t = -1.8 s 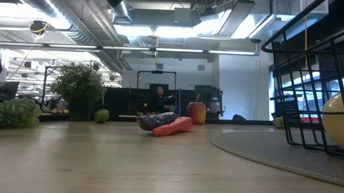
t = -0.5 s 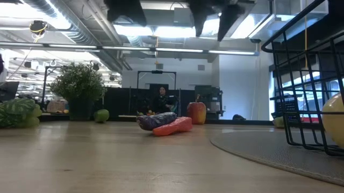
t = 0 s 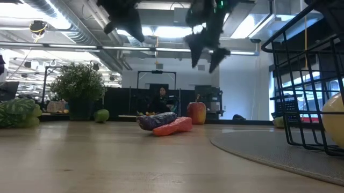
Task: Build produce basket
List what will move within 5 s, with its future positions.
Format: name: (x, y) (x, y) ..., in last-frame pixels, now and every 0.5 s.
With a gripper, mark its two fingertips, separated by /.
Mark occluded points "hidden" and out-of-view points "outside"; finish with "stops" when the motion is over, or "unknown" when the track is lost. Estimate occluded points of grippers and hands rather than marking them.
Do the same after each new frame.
yellow pear: (335, 119) (335, 119) (334, 118) (334, 118) (334, 118) (334, 118) (334, 118) (332, 118) (331, 117) stops
robot's left gripper: (146, 46)/(146, 46) (146, 53)/(146, 53) stops
robot's right gripper: (193, 69)/(209, 73) (186, 87)/(202, 94) (189, 92)/(206, 97) (187, 92)/(206, 96) (186, 96)/(205, 101) (185, 100)/(204, 105) (187, 101)/(206, 105) (188, 102)/(208, 106) (188, 103)/(207, 106) (190, 106)/(201, 108) (190, 105)/(201, 108)

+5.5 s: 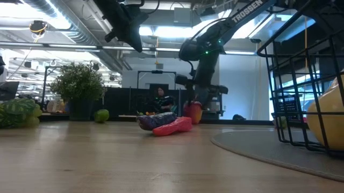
red apple: (192, 113) (189, 113) (189, 113) (189, 113) (189, 113) (189, 113) (189, 113) (189, 113) (187, 113) stops
robot's right gripper: (189, 105)/(200, 107) (189, 99)/(198, 101) (181, 96)/(193, 100) (182, 96)/(201, 101) (180, 97)/(199, 102) (178, 96)/(198, 102) (181, 94)/(201, 101) (179, 103)/(199, 110) (178, 105)/(197, 111) (180, 105)/(194, 110) (179, 106)/(193, 109)

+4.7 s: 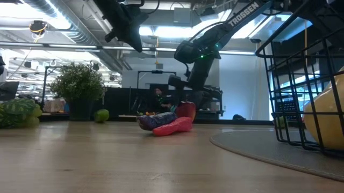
red apple: (185, 113) (184, 113) (184, 112) (186, 97) (186, 81) (195, 66) (191, 39) (198, 11) hidden hidden hidden
robot's left gripper: (144, 54)/(144, 54) (144, 54)/(144, 54) (144, 54)/(144, 54) (144, 54)/(144, 54) (144, 54)/(144, 54) (144, 54)/(144, 54) (147, 54)/(147, 54) (139, 47)/(139, 47) (131, 24)/(131, 24) (128, 13)/(128, 13) (126, 10)/(126, 10)
robot's right gripper: (180, 106)/(193, 110) (179, 106)/(193, 110) (179, 105)/(193, 108) (180, 92)/(193, 94) (180, 75)/(194, 78) (188, 62)/(202, 64) (184, 33)/(199, 40) (190, 0)/(203, 17) outside outside outside

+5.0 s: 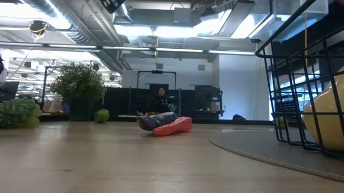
red apple: hidden hidden hidden (342, 49) (342, 49) (341, 49) (338, 50) (335, 56) hidden hidden hidden
yellow pear: (327, 114) (327, 114) (327, 114) (327, 114) (327, 114) (327, 114) (325, 113) (322, 113) (321, 112) stops
robot's left gripper: (126, 10)/(126, 10) (127, 10)/(127, 10) (127, 10)/(127, 10) (127, 10)/(127, 10) (125, 10)/(125, 10) outside (127, 7)/(127, 7) stops
robot's right gripper: outside outside outside outside outside outside outside outside outside (338, 9)/outside outside

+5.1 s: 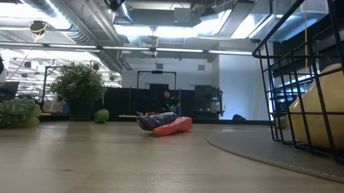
robot's left gripper: (128, 8)/(128, 8) (129, 7)/(129, 7) (106, 40)/(106, 40) (97, 51)/(97, 51) (103, 67)/(103, 67) (103, 89)/(103, 89) (106, 89)/(106, 89) (111, 71)/(111, 71) (110, 56)/(110, 56) (111, 53)/(111, 53) (111, 53)/(111, 53)
robot's right gripper: outside outside/(251, 1) (199, 1)/(229, 17) (182, 14)/(205, 29) (184, 24)/(202, 37) (179, 24)/(190, 40) (173, 28)/(192, 44) (164, 43)/(193, 57) (157, 74)/(193, 82) (137, 99)/(171, 110) (130, 114)/(162, 126)

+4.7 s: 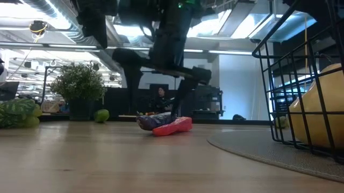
purple eggplant: (156, 121) (151, 122) (150, 122) (150, 122) (148, 123) (146, 118) (155, 91) (181, 50) hidden hidden hidden
orange carrot: (174, 127) (180, 127) stops
robot's right gripper: (133, 108)/(167, 119) (127, 112)/(159, 125) (128, 114)/(160, 126) (131, 115)/(163, 127) (139, 120)/(157, 126) (143, 122)/(152, 125) (149, 98)/(160, 101) (166, 62)/(176, 64) (190, 25)/(200, 28) outside outside

